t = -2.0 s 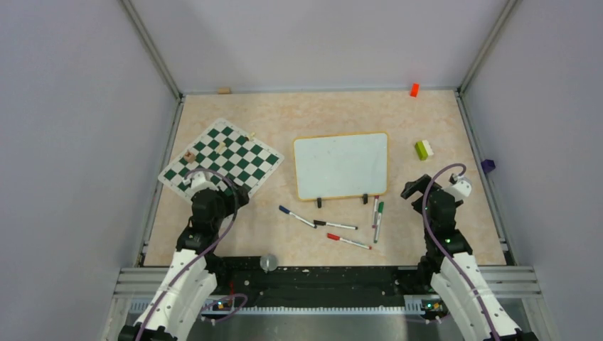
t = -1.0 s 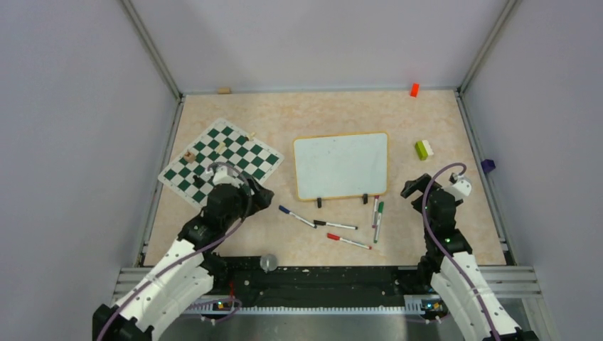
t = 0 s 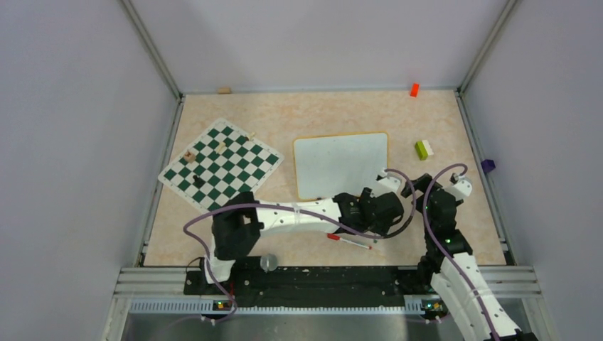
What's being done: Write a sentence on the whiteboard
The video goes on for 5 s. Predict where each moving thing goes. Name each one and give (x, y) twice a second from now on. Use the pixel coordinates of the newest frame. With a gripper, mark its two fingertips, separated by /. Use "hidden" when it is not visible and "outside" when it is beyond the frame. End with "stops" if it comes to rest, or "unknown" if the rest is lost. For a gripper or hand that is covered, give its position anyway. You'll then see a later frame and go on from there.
white marker with magenta tip: hidden hidden hidden hidden hidden hidden (384, 191) (388, 184) (379, 188) (366, 194) (361, 200)
magenta marker cap: hidden hidden hidden hidden hidden hidden (389, 175) (394, 167) (384, 172) (369, 176) (359, 181)
robot's left gripper: (368, 214)/(384, 222) (363, 220)/(374, 224) (363, 217)/(374, 220) (369, 220)/(375, 222) (372, 221)/(372, 221) (375, 210)/(375, 210) (371, 204)/(371, 204) (378, 200)/(378, 200) (352, 205)/(370, 211) (319, 189)/(342, 191) (321, 184)/(340, 182)
robot's right gripper: (408, 182)/(429, 197) (408, 181)/(430, 197) (408, 181)/(430, 197) (408, 181)/(430, 197) (409, 181)/(431, 197) (403, 181)/(424, 195) (386, 183)/(395, 194) (378, 183)/(378, 183) (369, 189)/(369, 189) (358, 192)/(359, 193) (352, 202)/(353, 202)

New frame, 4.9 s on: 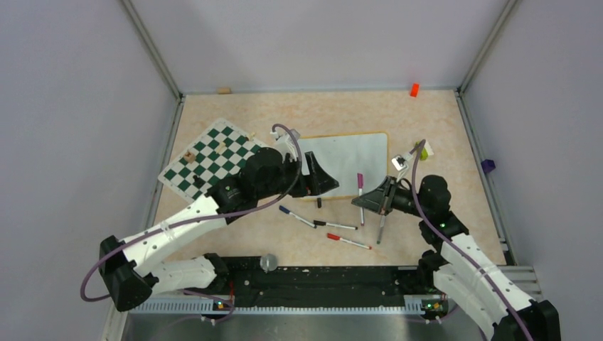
white marker with magenta tip: (361, 199) (359, 206) (358, 209) (356, 208) (355, 206) (352, 188) (356, 177) (358, 172) (359, 169) stops
magenta marker cap: (360, 180) (355, 186) hidden hidden (346, 187) (340, 173) (341, 163) (342, 159) stops
robot's left gripper: (318, 185)/(337, 183) (345, 192)/(356, 190) (356, 192)/(361, 191) (358, 192)/(362, 191) (359, 190)/(361, 189) (345, 167)/(346, 167) (347, 154)/(348, 153) (347, 150)/(348, 150) stops
robot's right gripper: (353, 200)/(353, 200) (350, 207)/(351, 207) (349, 211)/(350, 211) (349, 212)/(349, 212) (348, 213)/(350, 209) (355, 184)/(356, 179) (356, 171)/(356, 169) (357, 167)/(357, 165) stops

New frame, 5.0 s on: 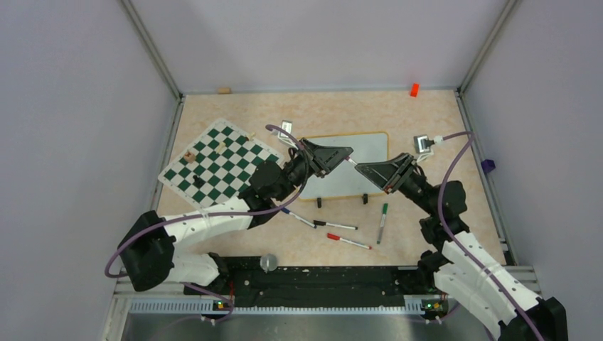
white marker with magenta tip: (361, 167) (361, 168) (361, 184) (362, 202) (365, 202) (366, 201) (375, 194) (385, 188) hidden hidden hidden
magenta marker cap: (345, 156) (346, 157) hidden hidden hidden hidden hidden (258, 214) stops
robot's left gripper: (350, 149)/(351, 148) (350, 147)/(351, 147) (284, 142)/(285, 141) (261, 184)/(263, 182) (254, 207)/(257, 206) (253, 215)/(262, 210) (243, 204)/(266, 191) (256, 178)/(279, 171) (274, 174)/(295, 173) (279, 176)/(300, 178) (273, 172)/(294, 174)
robot's right gripper: (357, 165)/(356, 164) (356, 164)/(356, 164) (359, 193)/(359, 193) (359, 201)/(360, 201) (361, 200)/(362, 200) (363, 199)/(364, 199) (368, 194)/(369, 194) (381, 189)/(383, 190) (412, 203)/(415, 204) (422, 208)/(425, 209) (419, 205)/(421, 206)

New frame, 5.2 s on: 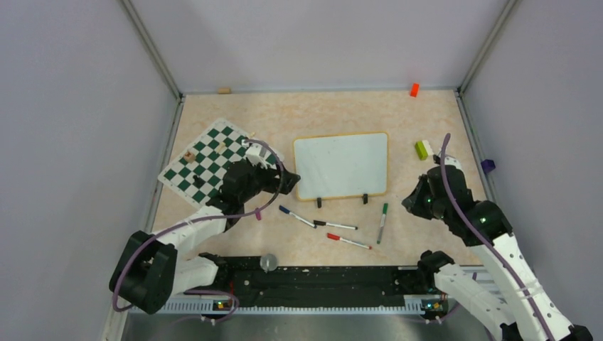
white marker with magenta tip: hidden hidden (385, 194) (385, 190) (383, 182) (382, 175) (378, 172) (378, 172) (378, 171) (374, 168) (372, 162)
robot's left gripper: (278, 171)/(298, 176) (280, 174)/(298, 182) (276, 175)/(294, 177) (279, 169)/(296, 172) (285, 168)/(296, 170) (288, 163)/(296, 168) (292, 160)/(300, 167) (299, 167)/(301, 173) (301, 167)/(302, 172) stops
robot's right gripper: (406, 202)/(408, 203) (394, 192)/(396, 192) (383, 193)/(385, 193) (380, 194)/(382, 193) (383, 192)/(384, 191) (380, 173)/(382, 172) (375, 170)/(377, 170) (375, 171)/(377, 170) (375, 170)/(377, 169) (369, 166)/(371, 166) (370, 161)/(371, 160)

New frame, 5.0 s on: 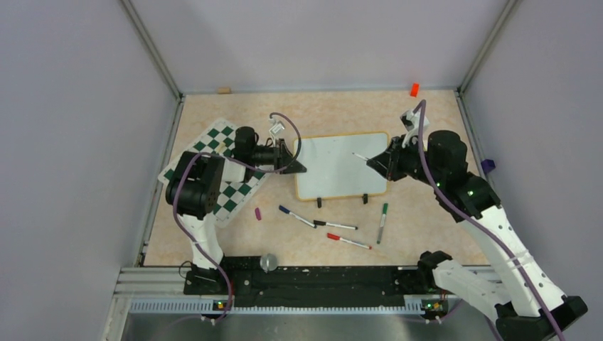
white marker with magenta tip: (372, 162) (368, 164) (346, 168) hidden hidden (373, 175) hidden hidden hidden hidden hidden
robot's right gripper: (369, 161)/(371, 160) (367, 162)/(369, 162) (338, 165)/(340, 164) (337, 161)/(339, 161) (349, 164)/(352, 165) (367, 171)/(370, 171) (359, 170)/(361, 170) (341, 162)/(343, 161) (326, 155)/(328, 154) (317, 155)/(319, 154) (319, 153)/(321, 153)

